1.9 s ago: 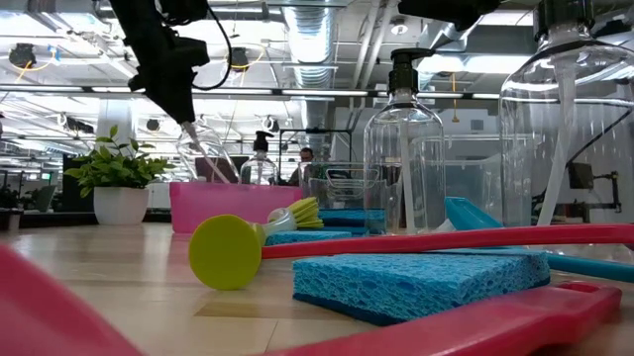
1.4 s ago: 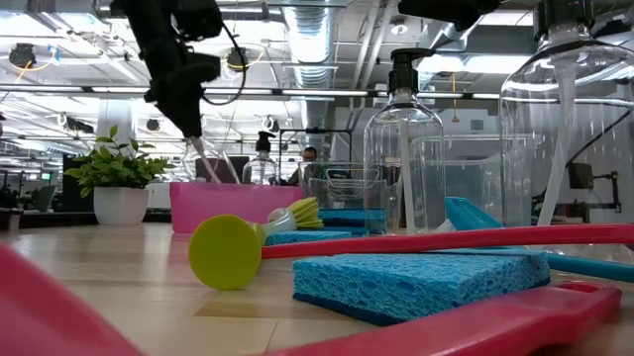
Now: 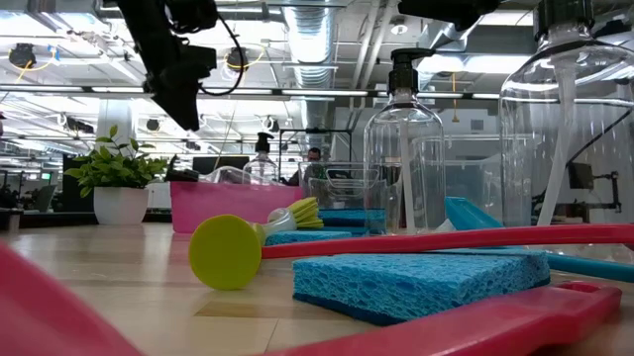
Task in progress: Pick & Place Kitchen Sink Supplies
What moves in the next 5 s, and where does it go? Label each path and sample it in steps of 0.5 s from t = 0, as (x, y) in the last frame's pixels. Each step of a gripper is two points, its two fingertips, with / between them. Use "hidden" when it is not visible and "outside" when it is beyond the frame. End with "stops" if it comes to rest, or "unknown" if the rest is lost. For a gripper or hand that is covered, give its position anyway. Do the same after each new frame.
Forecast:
clear pump bottle: (404, 152) (404, 152) (404, 152) (404, 152) (404, 152) (405, 153) (405, 153) (405, 153) (407, 153) (409, 152) (377, 120)
left gripper: (187, 130)/(197, 130) (194, 109)/(201, 103) (266, 82)/(270, 66) (336, 75)/(340, 51) (383, 79)/(389, 52) (395, 83)/(404, 57) (399, 82)/(408, 58) (411, 82)/(413, 65) (417, 83)/(416, 68) (419, 82)/(418, 68) (384, 53)/(386, 43)

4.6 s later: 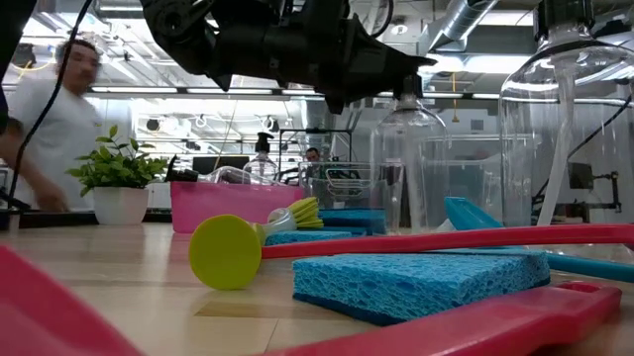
clear pump bottle: (409, 152) (369, 112) (329, 71) (260, 40) (225, 105) (220, 149) (217, 171) (216, 173) (215, 176) stops
left gripper: (419, 82)/(418, 68) (375, 46)/(378, 37) (331, 9)/(339, 6) outside (239, 58)/(244, 50) (232, 103)/(237, 97) (233, 126)/(238, 122) (234, 129)/(239, 124) (234, 132)/(240, 127) (231, 131)/(237, 125) (223, 121)/(228, 115)

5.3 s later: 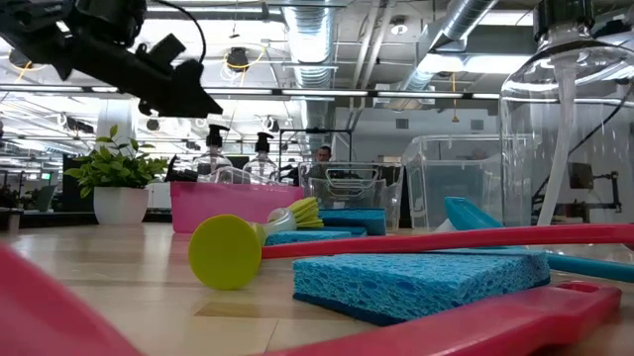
clear pump bottle: (571, 133) (571, 133) (571, 133) (569, 133) (566, 133) (556, 128) (505, 94) (371, 27) (300, 51) (264, 121) (260, 150)
left gripper: (218, 115)/(223, 110) (209, 85)/(205, 58) (220, 43)/(203, 1) (233, 49)/(217, 7) (244, 53)/(229, 12) (244, 52)/(229, 11) (242, 45)/(227, 9) (233, 16)/(218, 0) (224, 9)/(208, 0) stops
right gripper: outside (485, 12)/(468, 16) (565, 5)/(530, 4) (565, 19)/(527, 20) (560, 30)/(518, 39) (540, 33)/(494, 58) (530, 30)/(487, 41) outside (310, 17)/(302, 13) (267, 84)/(259, 81) (271, 87)/(263, 82)

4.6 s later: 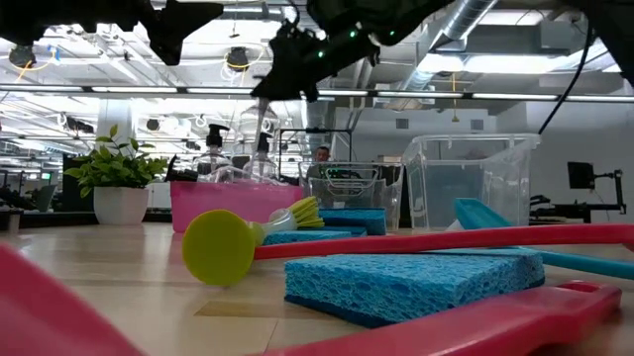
clear pump bottle: (257, 134) (261, 153) (265, 172) stops
blue sponge: (348, 221) (348, 221) (348, 221) (348, 221) (348, 221) (348, 221) (348, 221) (345, 222) (344, 201) (347, 124) (351, 85)
blue sponge: (299, 242) (299, 242) (299, 242) (299, 242) (299, 242) (299, 242) (299, 242) (299, 242) (289, 243) (282, 244) (282, 244)
lime green dish brush: (248, 236) (248, 236) (248, 236) (248, 236) (248, 236) (248, 236) (248, 236) (246, 237) (216, 243) (196, 247) (196, 247)
left gripper: (224, 9)/(208, 0) (224, 9)/(208, 0) (224, 9)/(208, 0) (231, 25)/(213, 0) (238, 40)/(219, 1) stops
right gripper: (259, 98)/(251, 94) (274, 84)/(265, 79) (289, 71)/(280, 63) (326, 81)/(319, 75) (363, 109)/(358, 104) (375, 174)/(369, 167) (375, 200)/(367, 185) (371, 224)/(368, 205) (375, 204)/(373, 191) (379, 125)/(375, 118) (375, 88)/(372, 82)

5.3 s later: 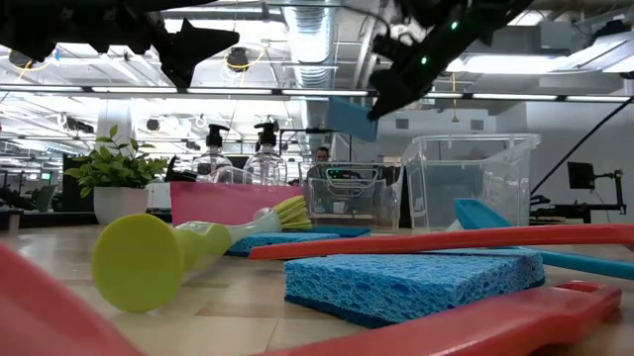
blue sponge: (352, 119) (347, 159) (359, 181) (372, 202) (376, 211) stops
blue sponge: (330, 234) (330, 234) (330, 234) (330, 234) (330, 234) (330, 234) (335, 220) (347, 183) (336, 74) (340, 114) (348, 175)
right gripper: (371, 120)/(368, 116) (365, 156)/(361, 152) (361, 115)/(358, 111) (358, 75)/(355, 69) (363, 117)/(356, 109) (372, 211)/(355, 199) (377, 223)/(359, 210) (385, 189)/(378, 172) (362, 83)/(359, 75) (353, 120)/(350, 114) (354, 144)/(351, 139)

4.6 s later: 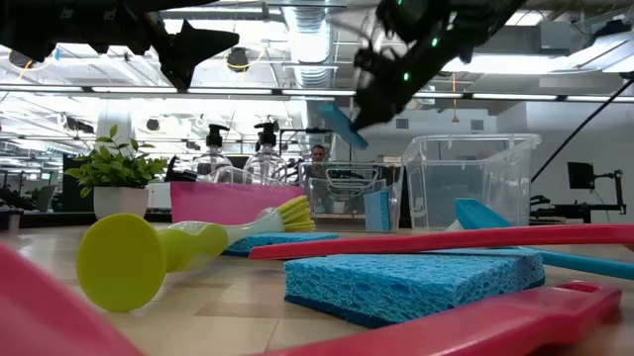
blue sponge: (376, 211) (379, 211) (367, 218) (355, 224) stops
blue sponge: (343, 127) (349, 187) (355, 214) stops
blue sponge: (279, 244) (279, 244) (279, 244) (279, 244) (279, 244) (279, 244) (280, 243) (281, 242) (302, 207) (338, 134) (368, 58)
lime green dish brush: (188, 247) (188, 247) (188, 247) (188, 247) (188, 247) (197, 247) (207, 246) (216, 243) (243, 165) (293, 66) (347, 25)
right gripper: (354, 131)/(351, 126) (354, 147)/(351, 142) (349, 145)/(344, 138) (349, 155)/(337, 146) (342, 205)/(322, 196) (333, 234)/(310, 227) (332, 240)/(314, 233) (331, 240)/(320, 232) (360, 197)/(352, 181) (409, 115)/(398, 89) (448, 40)/(433, 5)

